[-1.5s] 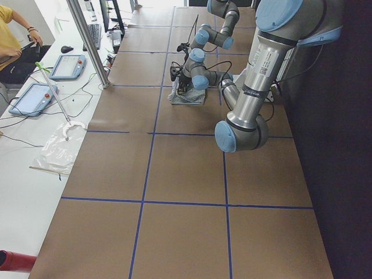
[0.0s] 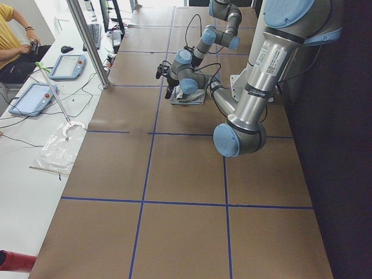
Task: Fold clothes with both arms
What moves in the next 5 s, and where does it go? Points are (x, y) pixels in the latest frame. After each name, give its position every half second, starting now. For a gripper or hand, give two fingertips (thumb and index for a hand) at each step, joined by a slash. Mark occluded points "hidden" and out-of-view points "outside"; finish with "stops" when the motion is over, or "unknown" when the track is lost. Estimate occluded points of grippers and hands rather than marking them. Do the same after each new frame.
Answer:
hand on the left: (30, 47)/(31, 50) (25, 40)/(26, 43) (19, 34)/(21, 37) (13, 28)/(16, 31) (9, 31)/(11, 33) (8, 31)/(10, 33) (14, 33)/(17, 34) (26, 39)/(29, 41) (39, 45)/(41, 48) stops
hand on the right: (35, 42)/(40, 45) (29, 39)/(33, 43) (23, 37)/(26, 41) (17, 34)/(19, 38) (15, 35)/(18, 38) (13, 30)/(13, 30) (16, 27)/(15, 25) (25, 31)/(26, 30) (33, 35)/(38, 35) (41, 38)/(47, 38) (43, 39)/(47, 40)
robot's right gripper: (187, 81)/(189, 73) (193, 87)/(194, 78) (188, 86)/(188, 77) (172, 85)/(174, 76) (152, 79)/(156, 70) (151, 75)/(155, 67) (159, 78)/(162, 70) (171, 78)/(172, 70) (176, 82)/(176, 74) (172, 80)/(171, 73) (172, 80)/(171, 74)

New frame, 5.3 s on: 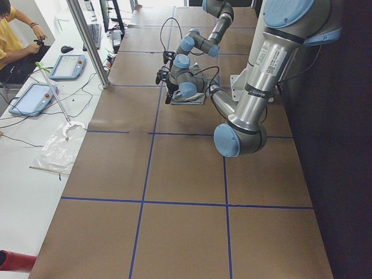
hand on the left: (38, 46)/(40, 49) (40, 44)/(42, 47) (41, 43)/(44, 46) (38, 49)/(41, 51) (38, 49)/(41, 51) (38, 48)/(41, 51) (37, 49)/(39, 52) (34, 52)/(36, 55) (31, 55)/(33, 58) (31, 54)/(33, 57) (32, 52)/(34, 54)
hand on the right: (41, 39)/(44, 40) (42, 40)/(46, 41) (44, 40)/(48, 42) (46, 41)/(52, 42) (46, 40)/(51, 41) (46, 39)/(50, 41) (43, 39)/(48, 41) (38, 41)/(44, 41) (35, 49)/(41, 49) stops
robot's left gripper: (167, 103)/(170, 92) (167, 103)/(170, 92) (167, 103)/(170, 92) (169, 101)/(171, 90) (176, 100)/(179, 89) (180, 100)/(182, 90) (179, 100)/(181, 90) (174, 101)/(177, 91) (162, 102)/(164, 92) (150, 101)/(154, 91) (140, 109)/(147, 99)
robot's right gripper: (170, 77)/(170, 75) (163, 71)/(163, 71) (159, 73)/(159, 69) (155, 65)/(155, 57) (157, 60)/(158, 52) (158, 59)/(158, 52) (158, 59)/(158, 52) (158, 59)/(158, 52) (158, 59)/(159, 52) (162, 64)/(163, 57) (172, 71)/(172, 64)

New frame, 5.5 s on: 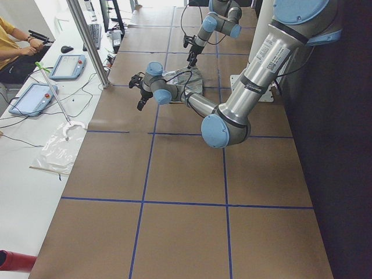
hand on the left: (34, 49)/(36, 52) (31, 51)/(33, 54) (28, 53)/(30, 56) (25, 55)/(27, 58) (28, 54)/(30, 57) (34, 51)/(36, 54) (39, 48)/(42, 50) (45, 45)/(48, 47) (40, 43)/(42, 46) (32, 42)/(34, 45) (30, 42)/(32, 45)
hand on the right: (38, 47)/(41, 49) (36, 48)/(40, 51) (35, 50)/(38, 52) (33, 51)/(37, 53) (34, 51)/(37, 53) (37, 49)/(41, 51) (41, 46)/(45, 48) (45, 43)/(49, 45) (41, 41)/(45, 43) (35, 39)/(39, 41) (34, 38)/(37, 41)
robot's left gripper: (140, 110)/(147, 100) (140, 110)/(147, 100) (141, 110)/(147, 100) (141, 110)/(147, 100) (141, 110)/(147, 100) (141, 109)/(147, 99) (146, 114)/(153, 103) (133, 139)/(145, 129) (127, 178)/(140, 163) (138, 216)/(148, 195) (154, 222)/(161, 199)
robot's right gripper: (187, 68)/(187, 62) (193, 69)/(192, 62) (195, 72)/(194, 65) (195, 74)/(194, 67) (192, 77)/(191, 70) (190, 69)/(190, 60) (176, 51)/(175, 42) (175, 26)/(172, 19) (187, 9)/(184, 3) (194, 5)/(193, 0) (192, 3)/outside

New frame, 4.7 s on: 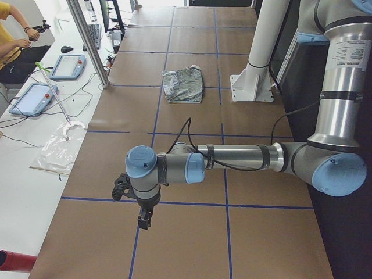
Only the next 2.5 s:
robot's left gripper: (148, 224)/(156, 201) (154, 220)/(161, 197) stops

